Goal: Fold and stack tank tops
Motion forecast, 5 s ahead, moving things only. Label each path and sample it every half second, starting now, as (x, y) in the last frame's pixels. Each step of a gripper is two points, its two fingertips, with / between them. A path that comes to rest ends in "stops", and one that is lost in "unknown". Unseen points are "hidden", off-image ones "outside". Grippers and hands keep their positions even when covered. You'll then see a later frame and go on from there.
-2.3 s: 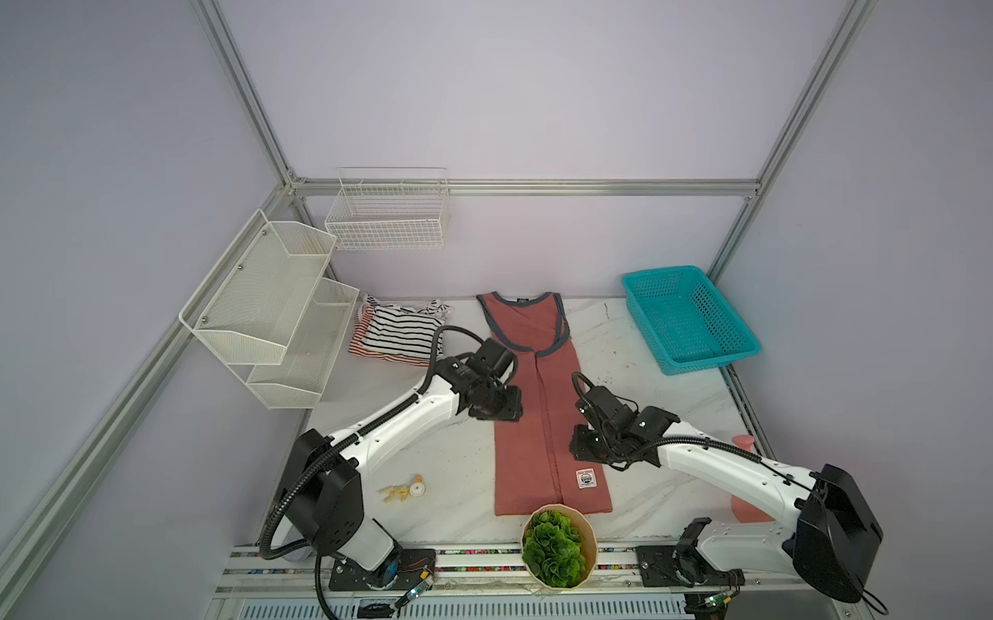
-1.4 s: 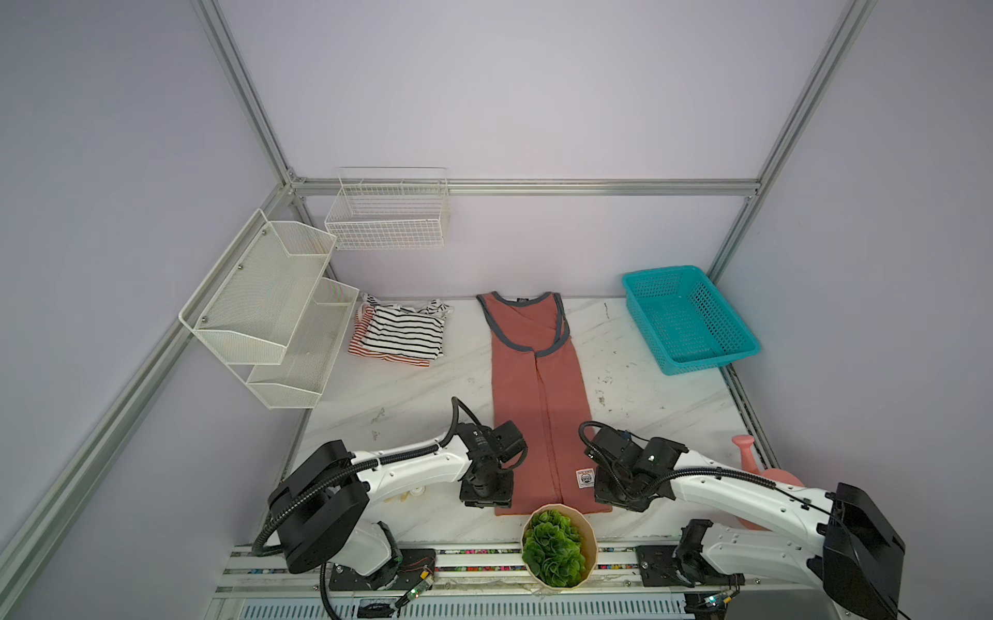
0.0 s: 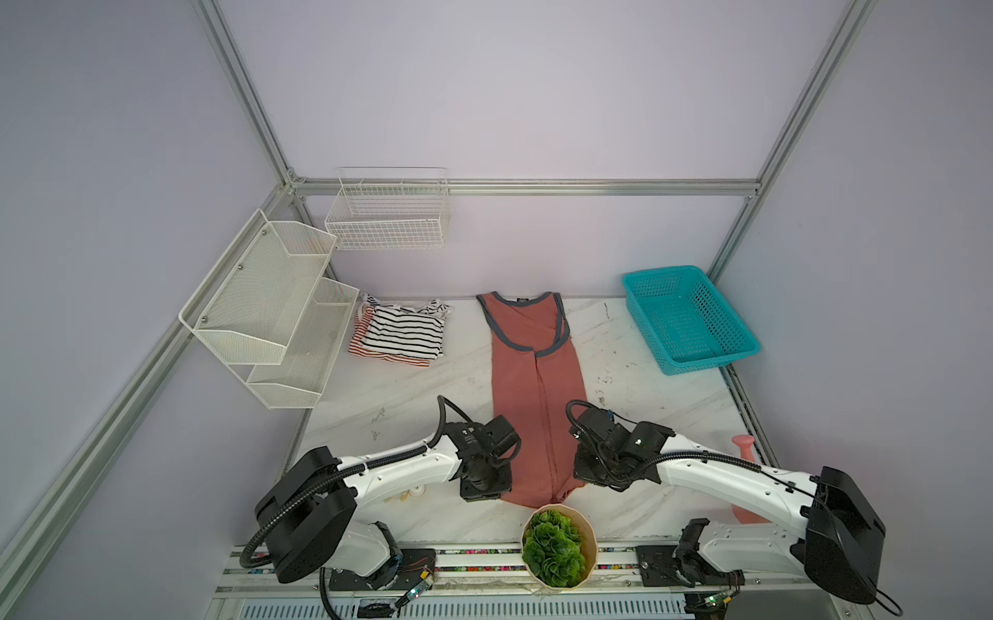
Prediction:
red tank top: (537, 400) (536, 384) (535, 373) (534, 364) stops
left gripper: (498, 496)/(503, 494) (497, 455)/(502, 452) (496, 417)/(501, 414) (495, 389)/(499, 386) (493, 377)/(498, 374) (490, 370)/(497, 366) (486, 359)/(494, 350) (481, 347)/(492, 335) (489, 388)/(500, 377) (496, 428)/(509, 420) (498, 429)/(512, 422)
right gripper: (582, 481)/(577, 476) (577, 444)/(574, 439) (575, 408)/(572, 403) (572, 376)/(569, 371) (571, 366)/(567, 360) (573, 366)/(568, 359) (577, 363)/(572, 354) (582, 360)/(576, 349) (586, 384)/(579, 374) (590, 409)/(582, 400) (590, 414)/(580, 405)

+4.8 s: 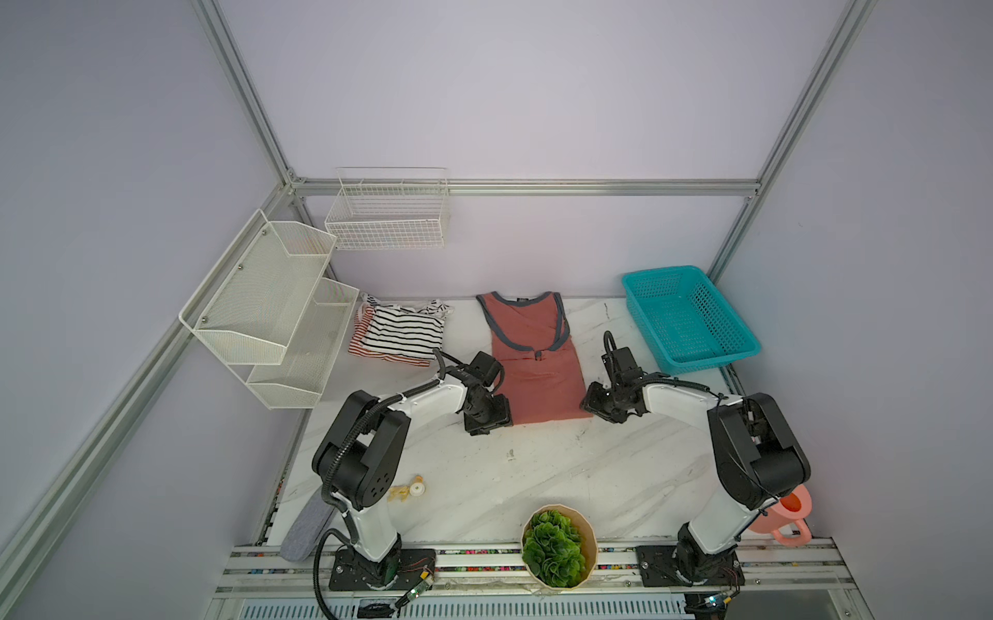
left gripper: (498, 429)/(512, 422) (498, 429)/(512, 422) (500, 428)/(514, 420) (500, 425)/(509, 420) (500, 423)/(504, 420) (495, 431)/(500, 428) (498, 419)/(502, 416) (499, 400)/(504, 397) (498, 359)/(502, 356) (496, 334)/(501, 330) (492, 321)/(499, 315)
right gripper: (590, 414)/(580, 405) (590, 414)/(580, 406) (590, 414)/(580, 406) (587, 415)/(581, 408) (585, 415)/(582, 411) (586, 426)/(583, 422) (583, 412)/(580, 408) (581, 394)/(578, 389) (584, 357)/(581, 352) (579, 330)/(575, 326) (578, 324)/(573, 318)

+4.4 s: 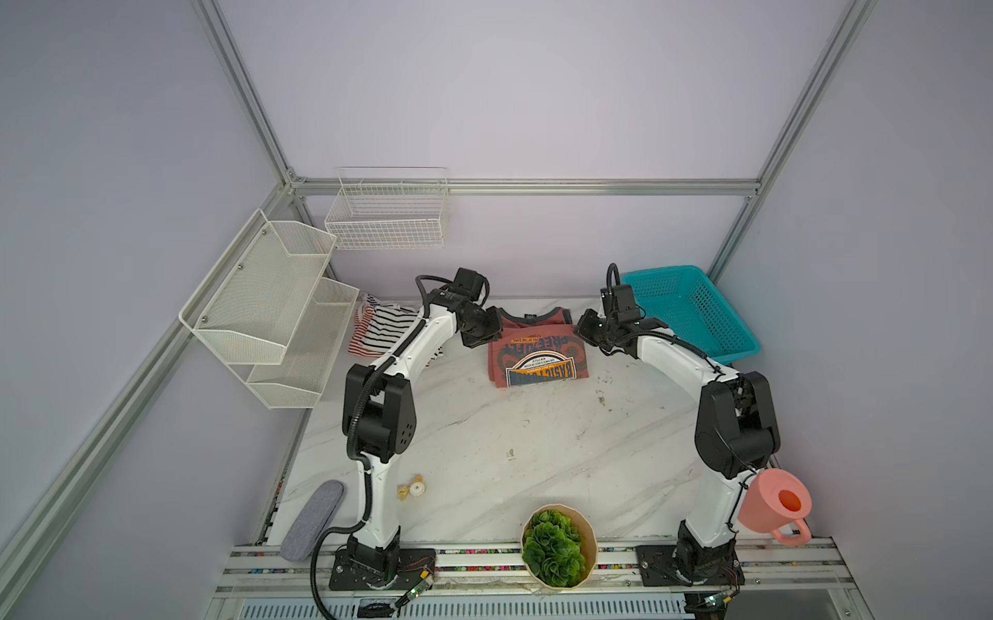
red tank top: (537, 347) (536, 346) (535, 345) (534, 344) (534, 344) (535, 344) (535, 344) (536, 343) (536, 343) (514, 348) (493, 345)
left gripper: (496, 336)/(501, 333) (493, 324)/(500, 318) (489, 312)/(498, 303) (486, 299)/(496, 288) (483, 332)/(494, 323) (491, 341)/(502, 332) (500, 350)/(511, 341) (502, 348)/(511, 342) (503, 347)/(508, 343) (480, 347)/(485, 344) (469, 335)/(473, 333)
right gripper: (579, 332)/(576, 327) (578, 326)/(573, 319) (578, 319)/(570, 312) (577, 313)/(568, 304) (579, 334)/(571, 323) (579, 339)/(570, 329) (579, 344)/(569, 335) (573, 343)/(567, 336) (570, 343)/(564, 336) (575, 347)/(567, 335) (577, 353)/(568, 340)

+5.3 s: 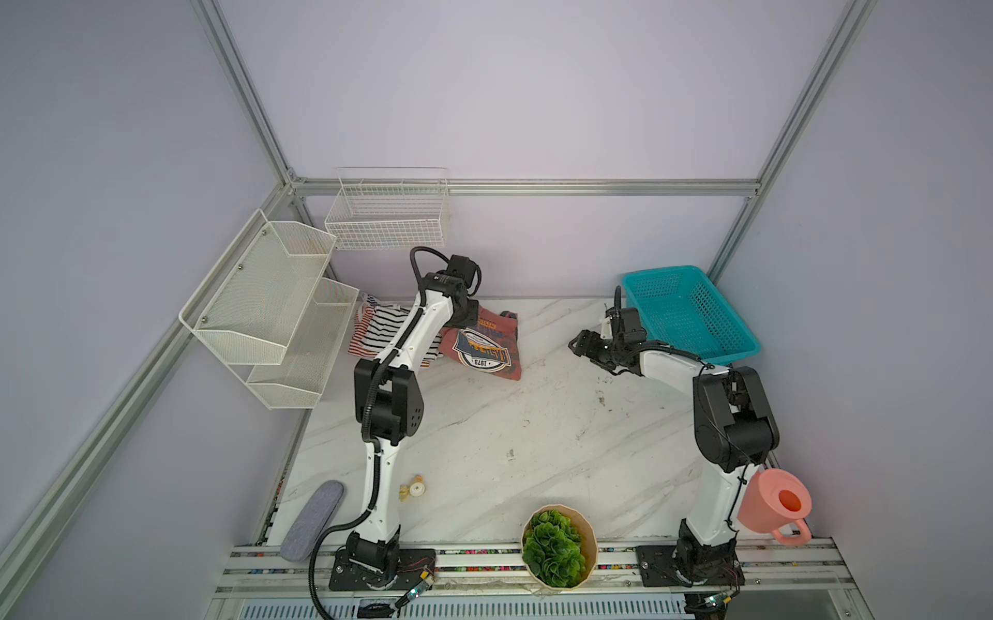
red tank top: (481, 343) (464, 338) (441, 329) (430, 334) (422, 335) (413, 334) (408, 334) stops
left gripper: (464, 326)/(469, 324) (452, 321)/(456, 319) (444, 308)/(448, 307) (428, 319)/(433, 317) (410, 322)/(415, 321) (398, 322)/(402, 321) (394, 321)/(403, 319) (393, 318)/(406, 315) (436, 323)/(444, 311) (416, 349)/(434, 346) (377, 387)/(425, 385)
right gripper: (577, 357)/(568, 344) (577, 360)/(568, 347) (577, 360)/(568, 347) (577, 360)/(568, 347) (577, 360)/(568, 347) (577, 360)/(568, 347) (576, 360)/(567, 347) (574, 360)/(565, 347) (574, 360)/(564, 347) (598, 363)/(591, 339) (616, 388)/(620, 361)

